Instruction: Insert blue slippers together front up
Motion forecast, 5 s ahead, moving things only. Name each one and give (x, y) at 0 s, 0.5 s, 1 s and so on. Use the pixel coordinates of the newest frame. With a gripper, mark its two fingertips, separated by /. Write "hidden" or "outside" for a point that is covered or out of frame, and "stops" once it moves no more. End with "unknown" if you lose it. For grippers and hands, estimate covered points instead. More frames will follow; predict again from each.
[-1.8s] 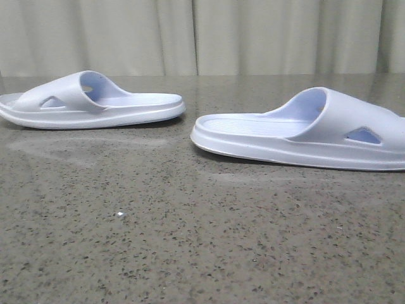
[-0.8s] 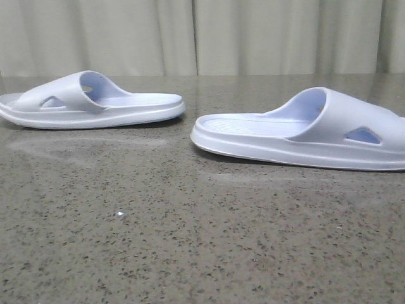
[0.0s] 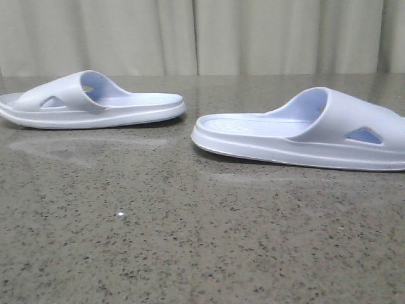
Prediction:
light blue slipper: (90, 105) (90, 105) (90, 105) (90, 105) (90, 105) (90, 105) (90, 105) (92, 105) (95, 105) (97, 104) (81, 64)
light blue slipper: (308, 134) (308, 134) (308, 134) (308, 134) (308, 134) (306, 133) (304, 133) (304, 133) (304, 132) (304, 131) (298, 75)
right gripper: outside outside outside outside outside outside outside outside outside (402, 118)/(404, 132) (384, 48)/(396, 63)

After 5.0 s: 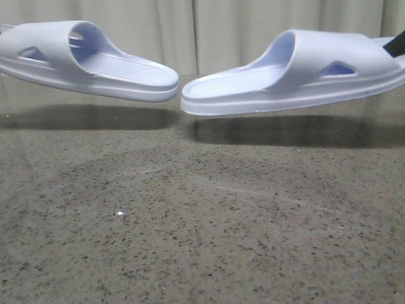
light blue slipper: (81, 64) (77, 39) (119, 21) (111, 59) (109, 50) (144, 55) (144, 99) (145, 108) (146, 117) stops
light blue slipper: (299, 76) (279, 2) (240, 6) (205, 59) (189, 60) (232, 53) (231, 90) (221, 88) (209, 84) (215, 88) (215, 88)
left gripper: outside outside outside outside outside (65, 10)/(54, 15) (73, 49)/(58, 65) outside outside outside outside
right gripper: (384, 48)/(396, 63) outside (335, 1)/(349, 10) (271, 60)/(285, 68) (238, 66)/(252, 74) (289, 32)/(303, 56) (314, 22)/(324, 45) (315, 15)/(325, 33) (315, 0)/(327, 8) (339, 0)/(350, 5) outside

